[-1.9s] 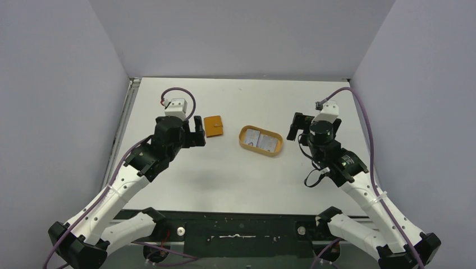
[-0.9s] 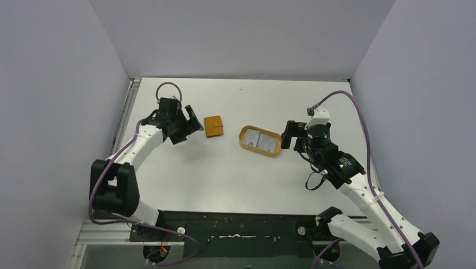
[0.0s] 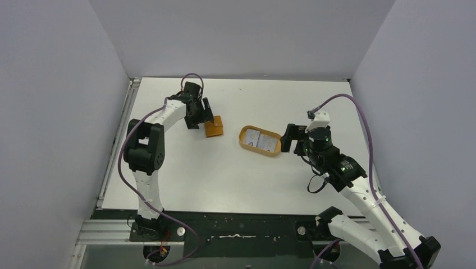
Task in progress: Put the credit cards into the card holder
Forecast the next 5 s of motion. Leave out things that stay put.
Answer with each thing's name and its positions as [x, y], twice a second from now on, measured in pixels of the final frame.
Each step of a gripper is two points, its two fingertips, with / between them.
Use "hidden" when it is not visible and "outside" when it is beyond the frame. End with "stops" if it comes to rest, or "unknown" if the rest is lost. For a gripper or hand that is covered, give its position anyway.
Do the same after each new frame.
orange card holder: [213, 126] [213, 126] [218, 145] [221, 159] stops
robot's left gripper: [199, 128]/[213, 122] [205, 131]/[214, 130] [212, 140]/[217, 140] [207, 168]/[215, 166] [204, 152]/[214, 148] [210, 162]/[215, 160] [212, 164]/[216, 161] [214, 159]/[217, 157] [218, 156]/[219, 155] stops
robot's right gripper: [282, 138]/[305, 139] [282, 140]/[306, 140] [282, 141]/[306, 142] [284, 143]/[308, 143] [268, 152]/[288, 150] [237, 167]/[251, 161] [222, 159]/[232, 155] stops

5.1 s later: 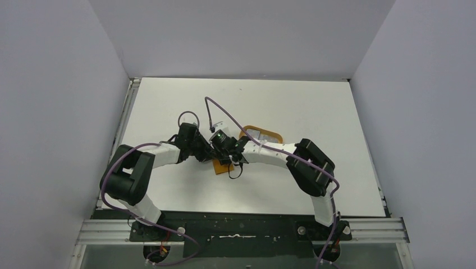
orange card holder: [222, 162] [223, 162] [227, 162] [230, 163] [233, 163] [234, 162] [236, 164] [249, 169] [250, 172] stops
robot's left gripper: [218, 155]/[219, 154] [218, 155]/[219, 154] [219, 155]/[219, 154] [224, 155]/[226, 154] [230, 159]/[231, 159] [231, 159]/[232, 158] [230, 159]/[237, 153] [229, 169]/[245, 161] [236, 166]/[251, 160] [243, 168]/[253, 165] [246, 167]/[247, 167]
robot's right gripper: [223, 159]/[228, 157] [225, 157]/[226, 156] [231, 156]/[232, 156] [233, 158]/[234, 157] [234, 158]/[235, 158] [239, 158]/[240, 157] [248, 159]/[250, 158] [256, 168]/[257, 168] [257, 166]/[259, 166] [260, 167]/[262, 166] [264, 167]/[265, 167]

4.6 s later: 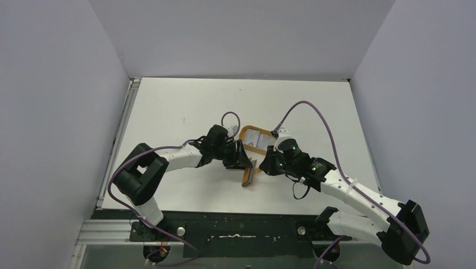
orange card holder: [250, 173] [254, 174] [257, 175] [261, 177] [263, 177] [263, 176] [264, 177] [266, 177] stops
robot's left gripper: [245, 167]/[252, 165] [245, 168]/[246, 168] [241, 169]/[249, 168] [245, 169]/[254, 167] [249, 166]/[258, 164] [263, 162]/[272, 162] [277, 165]/[283, 165] [282, 165]/[288, 165] [270, 167]/[279, 165] [256, 164]/[268, 162] [240, 173]/[251, 170]
robot's right gripper: [261, 166]/[262, 166] [265, 170]/[267, 169] [278, 174]/[279, 174] [288, 180]/[289, 180] [289, 178]/[303, 181] [290, 157]/[305, 159] [278, 171]/[284, 170] [269, 180]/[273, 180] [278, 185]/[281, 186] [277, 179]/[283, 180] [277, 178]/[283, 179]

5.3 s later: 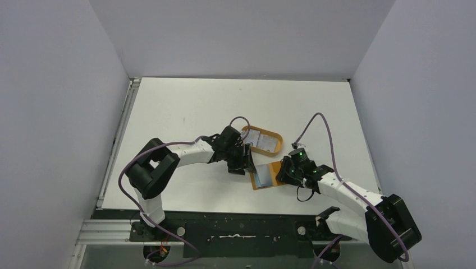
robot's left gripper: [245, 173]/[255, 171] [251, 174]/[256, 173] [251, 173]/[255, 173] [249, 173]/[251, 173] [248, 172]/[250, 171] [246, 169]/[249, 168] [245, 167]/[253, 165] [261, 163]/[266, 161] [266, 168]/[268, 167] stops
robot's right gripper: [277, 178]/[283, 179] [271, 179]/[286, 180] [261, 181]/[282, 176] [258, 181]/[278, 175] [269, 176]/[275, 175] [278, 177]/[280, 177] [272, 176]/[274, 176] [273, 177]/[275, 177] [273, 177]/[275, 178] [272, 176]/[283, 178] [269, 172]/[278, 171]

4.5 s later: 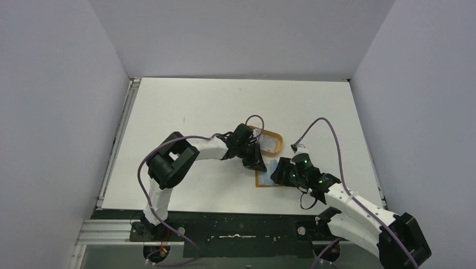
robot's left gripper: [265, 170]/[266, 170] [265, 170]/[266, 169] [264, 169]/[265, 169] [260, 166]/[266, 165] [250, 168]/[257, 166] [247, 170]/[255, 168] [242, 166]/[250, 164] [261, 160]/[267, 159] [254, 167]/[260, 166] [238, 162]/[245, 160] [204, 153]/[224, 147]
robot's right gripper: [272, 177]/[282, 178] [270, 171]/[279, 170] [273, 176]/[278, 176] [276, 178]/[280, 179] [274, 178]/[278, 178] [268, 178]/[273, 178] [271, 165]/[278, 165] [276, 175]/[283, 176] [279, 173]/[287, 174] [279, 167]/[291, 169] [262, 135]/[278, 138]

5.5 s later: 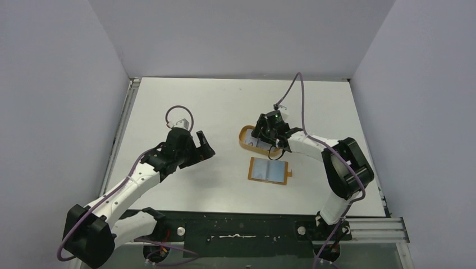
silver credit card: [251, 138] [251, 138] [251, 138] [256, 139] [259, 140] [260, 139] [268, 145] [277, 151] [283, 162] [275, 173] [271, 171]
robot's left gripper: [195, 160]/[214, 152] [198, 161]/[216, 155] [199, 162]/[217, 155] [199, 162]/[217, 155] [199, 162]/[217, 156] [200, 162]/[217, 155] [200, 161]/[217, 155] [202, 156]/[220, 149] [234, 162]/[249, 163] [244, 166]/[252, 166] [242, 169]/[247, 169]
robot's right gripper: [253, 134]/[265, 138] [253, 135]/[262, 139] [252, 137]/[261, 140] [257, 138]/[262, 140] [260, 138]/[262, 139] [260, 135]/[261, 135] [261, 131]/[262, 131] [271, 126]/[272, 127] [286, 160]/[287, 160] [276, 169]/[277, 169] [273, 168]/[274, 168]

